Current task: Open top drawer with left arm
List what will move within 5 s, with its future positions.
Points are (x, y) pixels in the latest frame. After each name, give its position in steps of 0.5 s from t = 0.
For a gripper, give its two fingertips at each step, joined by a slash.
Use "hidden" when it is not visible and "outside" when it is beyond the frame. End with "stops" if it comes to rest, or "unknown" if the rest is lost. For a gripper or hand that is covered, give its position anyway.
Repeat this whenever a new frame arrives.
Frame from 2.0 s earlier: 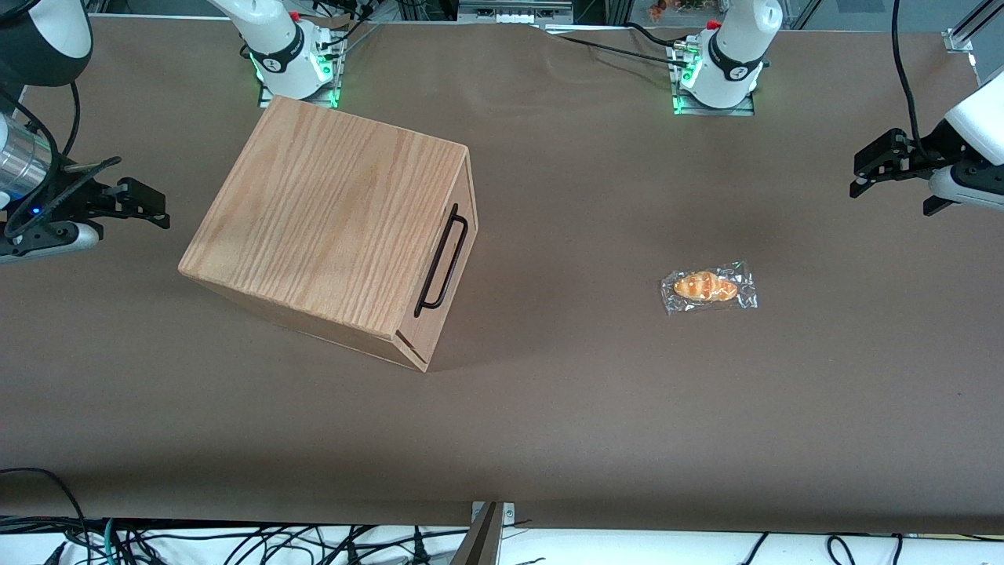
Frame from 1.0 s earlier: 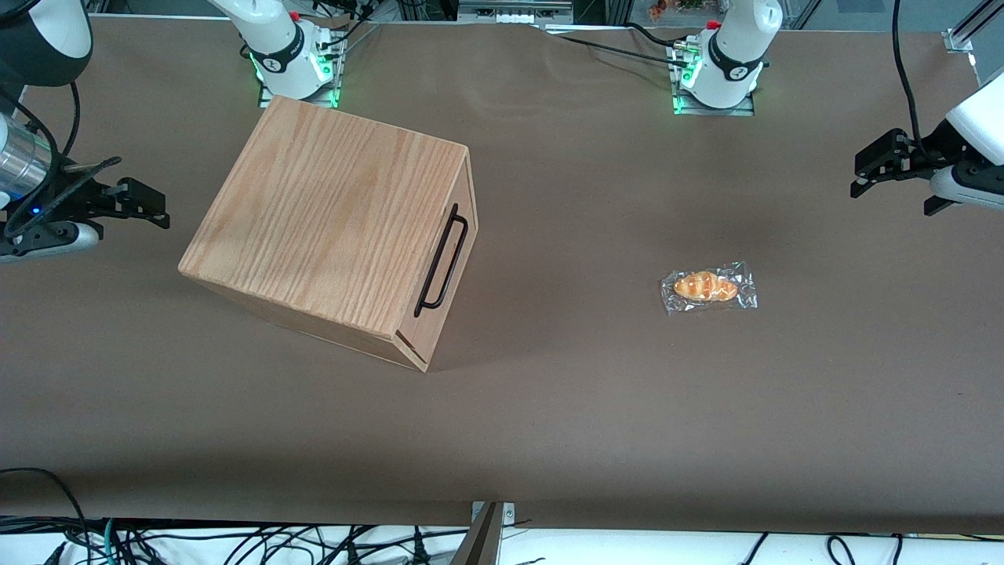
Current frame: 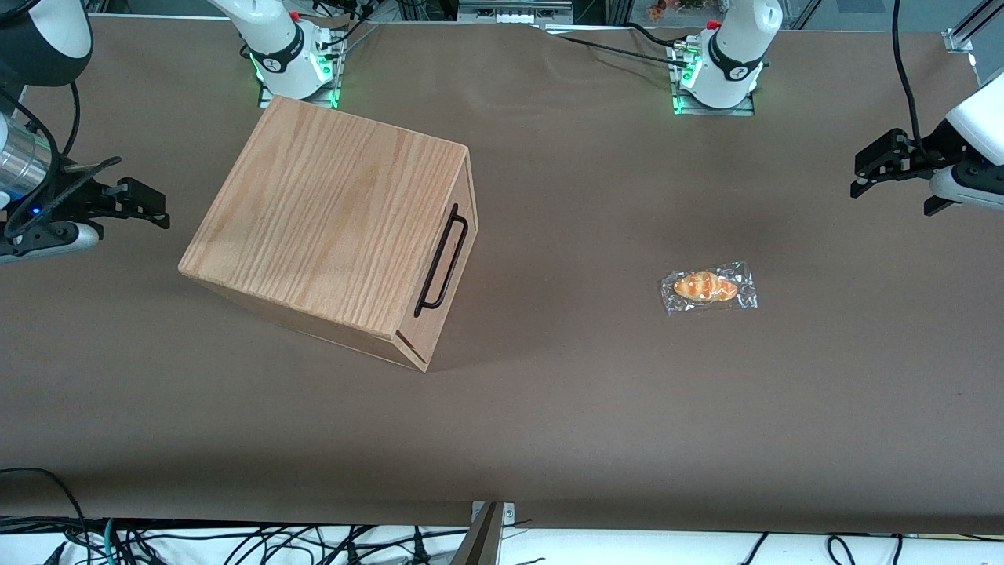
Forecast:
gripper: (856, 192)/(925, 207) (856, 192)/(925, 207) (856, 192)/(925, 207) (851, 197)/(918, 213) (811, 218)/(872, 235) (679, 210)/(729, 234) (568, 224)/(613, 248) (482, 226)/(528, 246) (456, 240)/(503, 256) (449, 243)/(495, 258) (455, 249)/(500, 264)

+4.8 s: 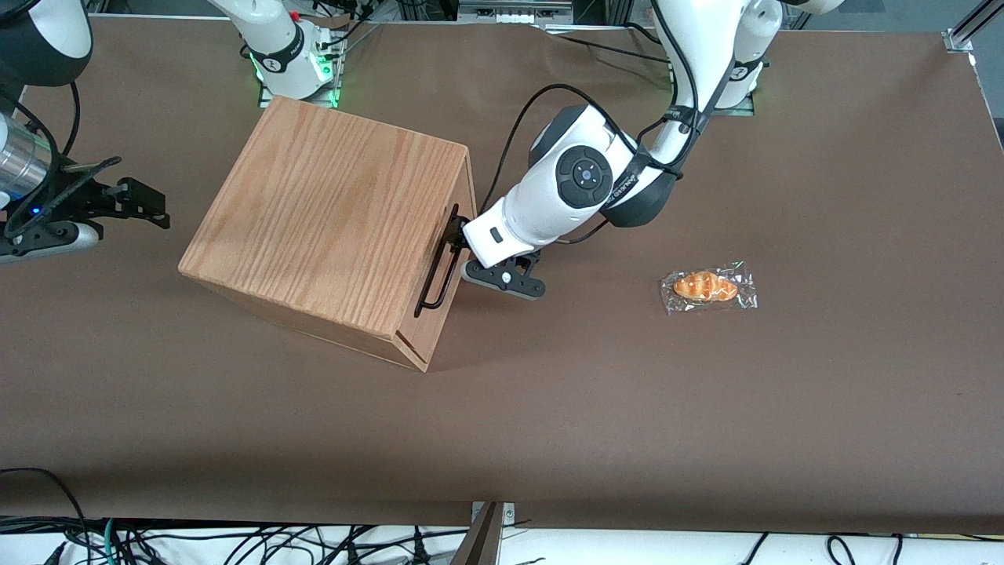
wooden top drawer with black handle: (355, 234) (369, 239) (396, 248) (414, 253) (420, 256) stops
gripper: (454, 248)/(499, 263) (465, 260)/(511, 274) (492, 284)/(538, 296) (506, 294)/(552, 305) (512, 296)/(558, 308) (519, 299)/(565, 309) (553, 302)/(600, 310) (638, 293)/(687, 296) (722, 283)/(776, 287) (816, 261)/(881, 268) (841, 202)/(908, 208)

